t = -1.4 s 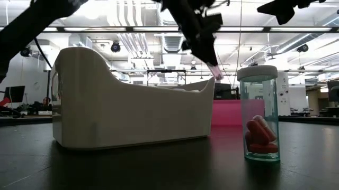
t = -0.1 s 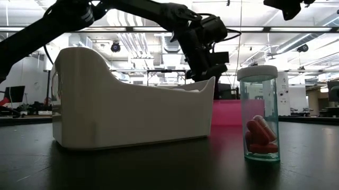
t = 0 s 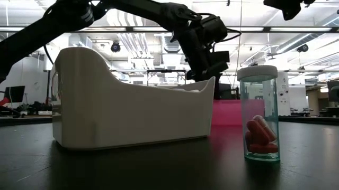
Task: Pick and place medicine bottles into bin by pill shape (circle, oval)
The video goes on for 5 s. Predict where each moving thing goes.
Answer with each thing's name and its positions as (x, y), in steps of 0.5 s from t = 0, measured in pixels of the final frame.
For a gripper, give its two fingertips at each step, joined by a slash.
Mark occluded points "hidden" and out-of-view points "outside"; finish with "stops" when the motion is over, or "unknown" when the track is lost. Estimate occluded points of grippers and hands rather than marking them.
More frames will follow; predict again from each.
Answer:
left gripper: (219, 103)/(211, 101) (220, 103)/(210, 101) (221, 103)/(209, 101) (223, 97)/(210, 95) (232, 44)/(224, 49) (191, 11)/(186, 12) (92, 20)/(91, 22) outside outside outside outside
right gripper: (264, 2)/(265, 4) (264, 2)/(265, 4) (264, 2)/(265, 4) (263, 3)/(264, 6) (266, 0)/(268, 1) (239, 0)/(240, 9) (232, 8)/(233, 17) (231, 12)/(232, 20) stops

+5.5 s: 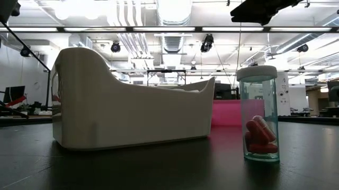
teal pill bottle: hidden hidden hidden (130, 1) (141, 23) (144, 54) (134, 80) (132, 87) hidden hidden hidden
left gripper: outside outside outside outside (148, 20)/(133, 24) (146, 39)/(135, 41) (136, 66)/(137, 69) (133, 74)/(138, 77) (134, 81)/(138, 83) (134, 90)/(139, 91) (134, 97)/(139, 98)

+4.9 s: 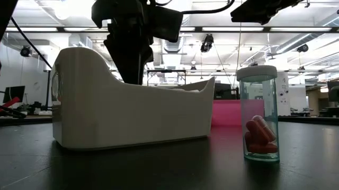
left gripper: (135, 97)/(139, 98) (134, 96)/(139, 95) (137, 72)/(135, 69) (143, 49)/(146, 48) (142, 50)/(145, 49) (67, 27)/(70, 26) outside outside outside outside outside

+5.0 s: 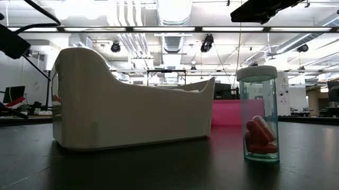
amber pill bottle: hidden hidden hidden hidden (129, 31) (163, 38) (173, 33) (176, 32) (189, 35) (204, 26) (203, 9)
left gripper: outside outside outside outside (122, 19)/(115, 21) (157, 28)/(151, 31) (167, 24)/(161, 27) (170, 23)/(165, 26) (170, 21)/(166, 23) (170, 11)/(165, 13) (175, 1)/(168, 3)
right gripper: (230, 13)/(231, 20) (230, 13)/(230, 21) (229, 14)/(230, 21) (219, 18)/(219, 25) (196, 27)/(193, 35) (180, 34)/(177, 43) (176, 37)/(173, 46) (175, 39)/(173, 46) (187, 44)/(188, 48) (201, 34)/(202, 38) (197, 14)/(197, 20)

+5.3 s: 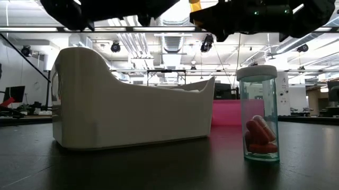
amber pill bottle: (196, 10) (197, 11) (197, 11) (197, 12) (195, 16) (193, 21) (191, 26) (190, 29) stops
left gripper: (183, 0)/(178, 1) (200, 0)/(191, 11) (206, 2)/(194, 14) (205, 5)/(194, 16) (203, 10)/(194, 18) (200, 15)/(192, 21) (198, 21)/(191, 24) (198, 24)/(191, 26) (198, 26)/(191, 28) stops
right gripper: (190, 15)/(190, 21) (190, 15)/(190, 21) (190, 16)/(190, 21) (190, 15)/(190, 22) (190, 14)/(189, 20) (189, 12)/(188, 17) (189, 10)/(187, 14) (187, 13)/(186, 17) stops

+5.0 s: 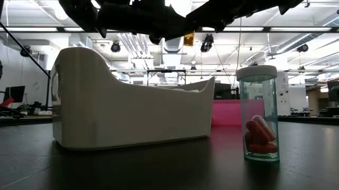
amber pill bottle: (190, 31) (191, 34) (197, 55) (214, 85) (225, 97) hidden hidden hidden hidden hidden hidden
left gripper: (198, 25)/(190, 29) (194, 24)/(186, 32) (180, 23)/(176, 31) (174, 17)/(171, 25) (173, 15)/(171, 24) (173, 15)/(171, 24) (173, 15)/(171, 24) (175, 6)/(172, 17) (197, 0)/(191, 5) outside (289, 25)/(244, 61)
right gripper: (186, 16)/(186, 20) (188, 21)/(188, 24) (194, 45)/(193, 47) (210, 77)/(209, 78) (223, 92)/(220, 93) (228, 94)/(224, 95) (227, 87)/(222, 87) (230, 50)/(228, 54) (244, 11)/(242, 15) outside outside

